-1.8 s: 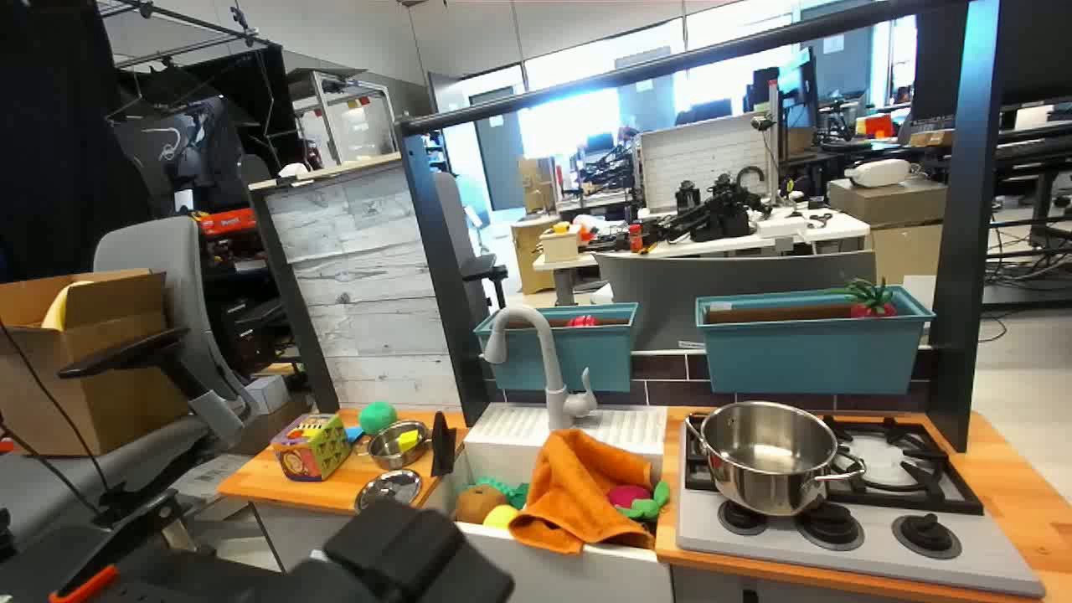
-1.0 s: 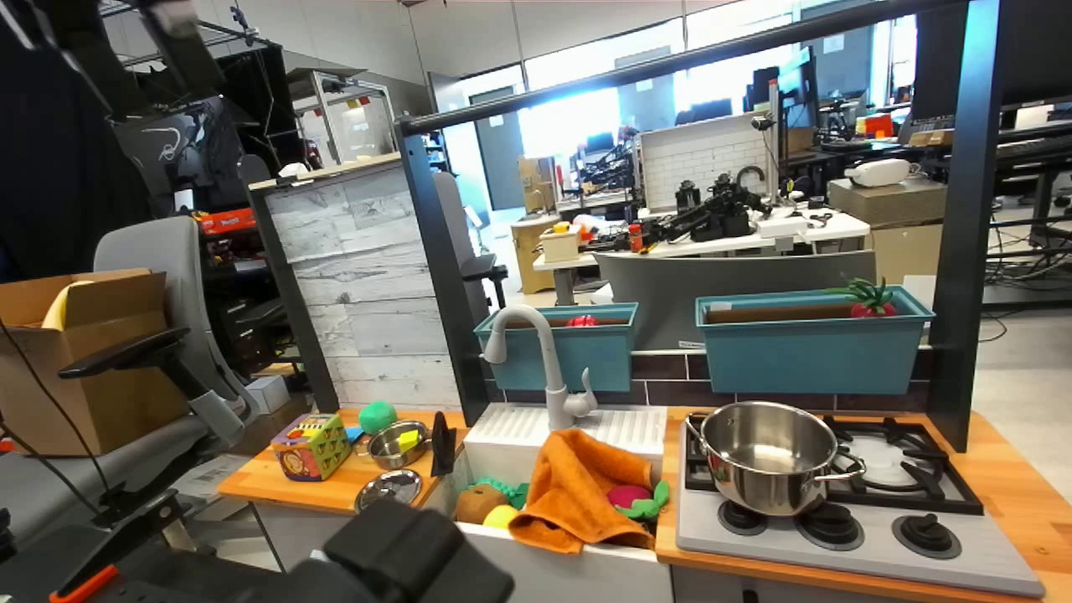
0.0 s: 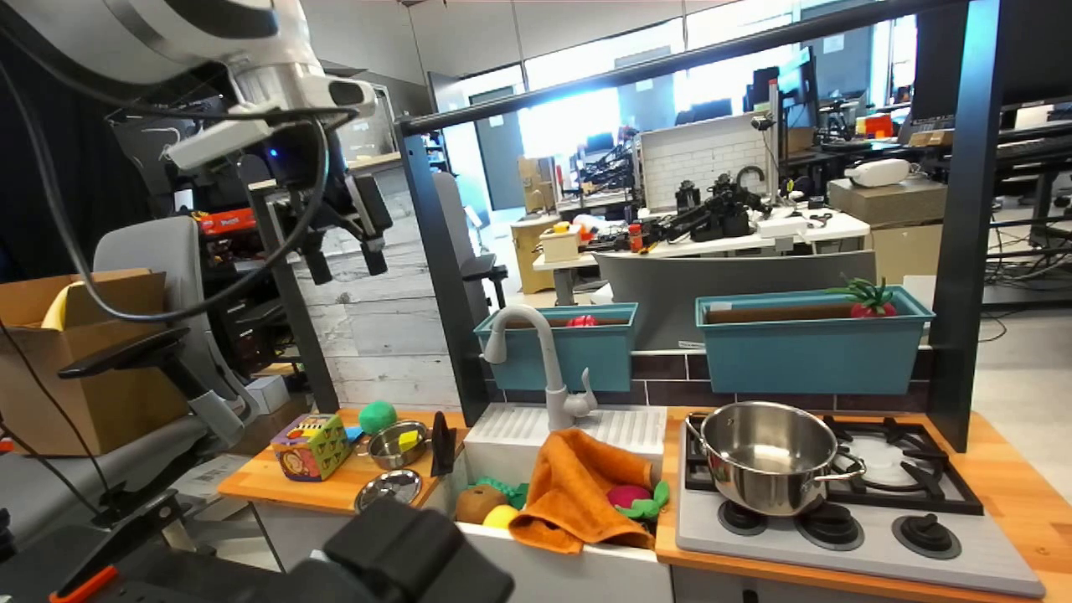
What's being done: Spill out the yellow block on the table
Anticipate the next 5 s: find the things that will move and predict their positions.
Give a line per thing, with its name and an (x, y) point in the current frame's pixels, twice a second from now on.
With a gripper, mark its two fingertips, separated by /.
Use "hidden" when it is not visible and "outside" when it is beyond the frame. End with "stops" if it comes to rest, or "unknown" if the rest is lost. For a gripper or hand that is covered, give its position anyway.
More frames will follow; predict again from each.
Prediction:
gripper: (379, 271)/(328, 281) (404, 334)/(361, 338) (395, 375)/(354, 375) (412, 385)/(377, 379) (412, 386)/(388, 378) (426, 402)/(405, 396) (427, 415)/(404, 411) (432, 427)/(412, 420) (434, 440)/(414, 431) (432, 442)/(418, 436) (427, 438)/(423, 436)

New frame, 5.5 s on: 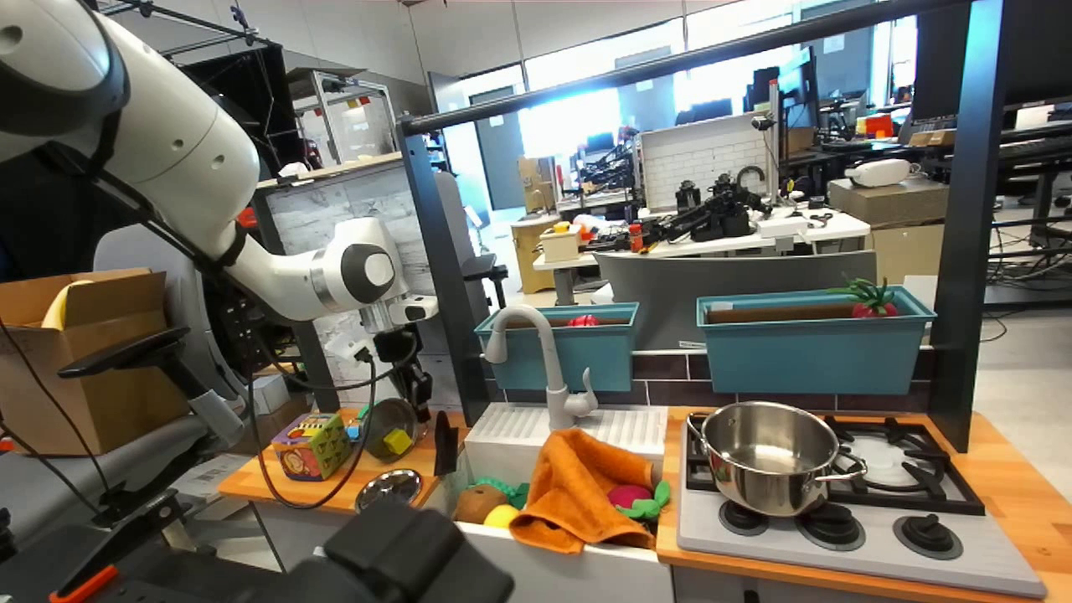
small steel pot: (390, 429) (393, 422) (399, 389) (399, 374) (390, 354) (379, 331) (404, 357) (429, 404) (406, 415) (383, 423) (394, 432)
yellow block: (397, 441) (400, 434) (407, 401) (406, 389) (411, 405) (418, 427) stops
black stapler-like tool: (444, 444) (444, 444) (444, 444) (444, 444) (444, 444) (444, 444) (444, 444) (444, 444) (444, 444) (446, 444) (476, 441)
gripper: (427, 420)/(426, 419) (428, 410)/(427, 409) (431, 373)/(430, 372) (431, 353)/(430, 353) (409, 334)/(408, 333) (410, 318)/(409, 317) (442, 341)/(441, 340) (476, 393)/(475, 393) (456, 420)/(456, 420) (431, 410)/(431, 410) (450, 415)/(447, 416)

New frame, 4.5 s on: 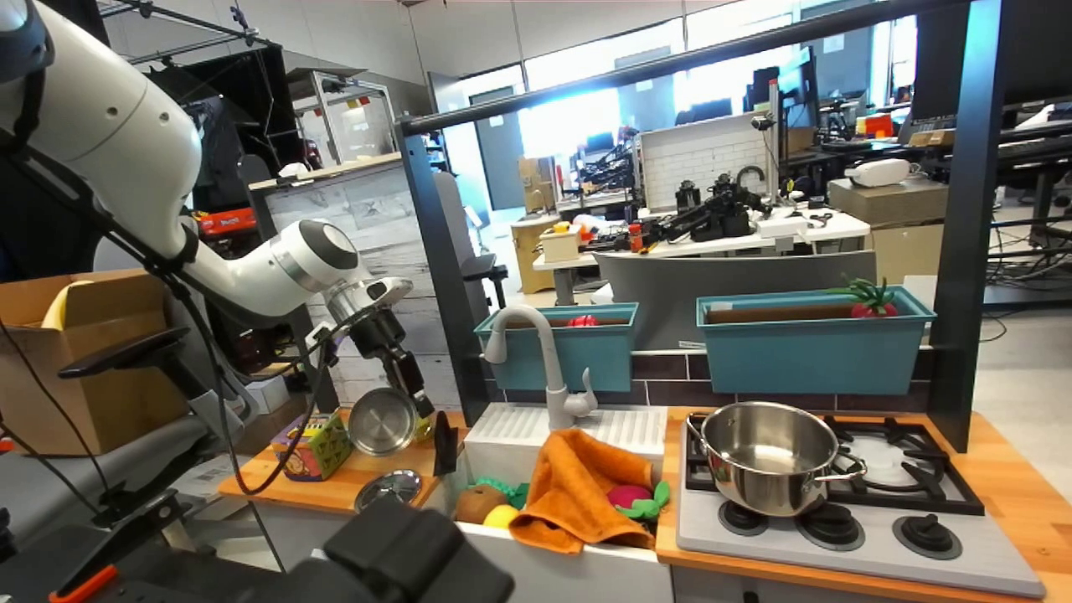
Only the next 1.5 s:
small steel pot: (382, 422) (393, 432) (403, 439) (409, 444)
black stapler-like tool: (444, 444) (474, 441) (493, 452) (496, 484)
gripper: (431, 411)/(431, 411) (449, 414)/(446, 415) (453, 412)/(440, 415) (453, 402)/(434, 404)

